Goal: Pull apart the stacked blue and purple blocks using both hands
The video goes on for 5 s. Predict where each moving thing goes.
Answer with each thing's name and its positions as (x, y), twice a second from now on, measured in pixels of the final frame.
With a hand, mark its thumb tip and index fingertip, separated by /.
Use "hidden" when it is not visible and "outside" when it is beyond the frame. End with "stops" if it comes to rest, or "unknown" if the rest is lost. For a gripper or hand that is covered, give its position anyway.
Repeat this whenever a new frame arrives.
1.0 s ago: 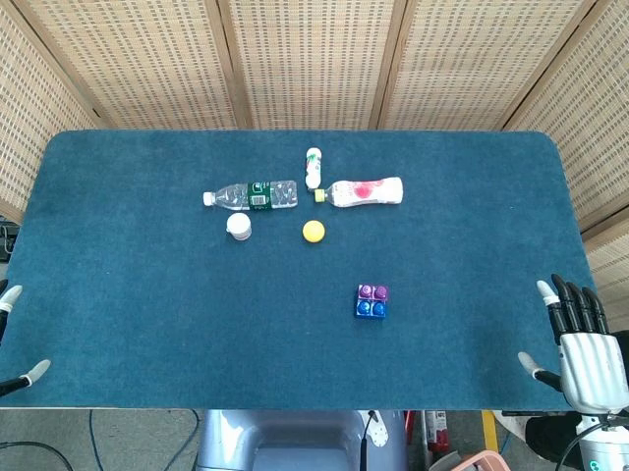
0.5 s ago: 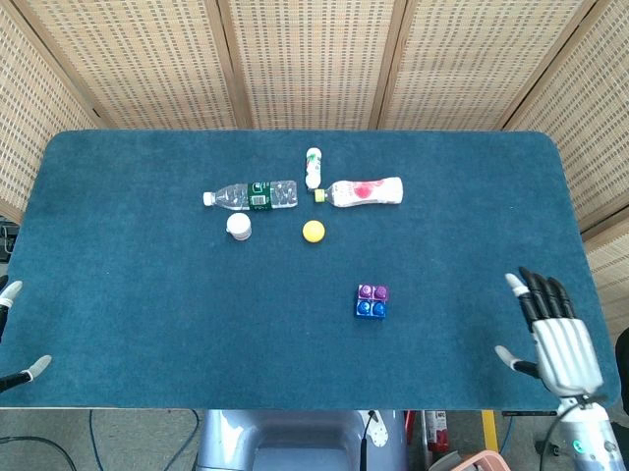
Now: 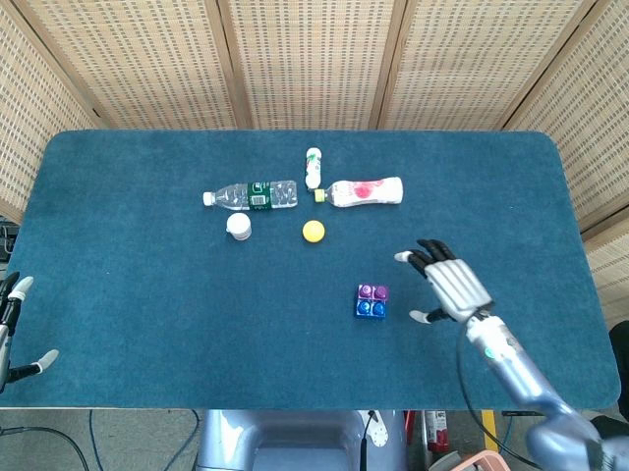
blue block: (371, 303) (370, 303) (370, 303) (370, 303) (370, 304) (362, 292) (313, 264) (266, 246) (262, 252) (257, 261) (251, 262)
purple block: (372, 292) (372, 291) (372, 292) (372, 292) (373, 294) (367, 284) (327, 252) (284, 233) (280, 239) (273, 247) (268, 248)
left hand: (57, 351)/(31, 278) (58, 348)/(34, 276) (60, 349)/(37, 275) (61, 349)/(38, 276) (61, 349)/(38, 276) (63, 348)/(41, 276) (94, 331)/(80, 252) (142, 299)/(135, 218) (196, 285)/(196, 209) (232, 281)/(237, 215) (245, 285)/(249, 233)
right hand: (411, 313)/(396, 257) (379, 296)/(370, 268) (368, 293)/(360, 273) (370, 299)/(362, 277) (371, 301)/(365, 283) (364, 288)/(361, 273) (327, 258)/(325, 240) (286, 239)/(284, 222) (281, 245)/(280, 227) (275, 253)/(274, 235) (270, 254)/(268, 236)

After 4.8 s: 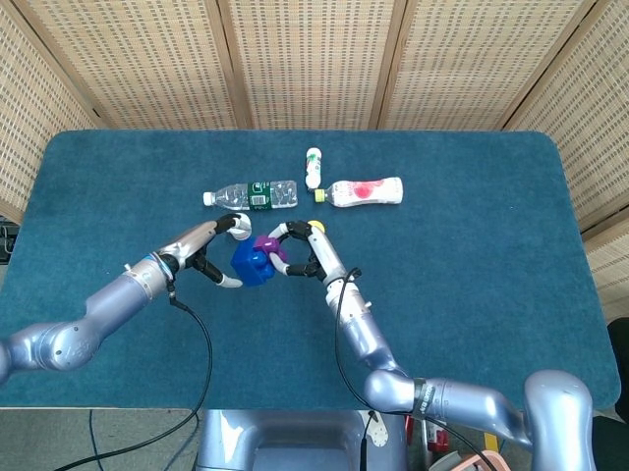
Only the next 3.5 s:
blue block: (253, 262) (250, 261) (253, 262) (253, 257) (252, 254) (210, 244) (150, 246) (141, 274)
purple block: (269, 248) (266, 247) (267, 247) (270, 246) (272, 244) (286, 235) (310, 253) (327, 279)
left hand: (242, 284)/(247, 231) (250, 287)/(253, 235) (255, 285)/(252, 237) (253, 279)/(249, 233) (251, 276)/(248, 230) (210, 265)/(204, 221) (147, 268)/(144, 225) (136, 277)/(134, 215)
right hand: (271, 254)/(269, 236) (268, 253)/(266, 235) (269, 253)/(268, 236) (273, 251)/(272, 234) (276, 249)/(275, 232) (291, 238)/(290, 221) (313, 256)/(312, 239) (337, 285)/(324, 234)

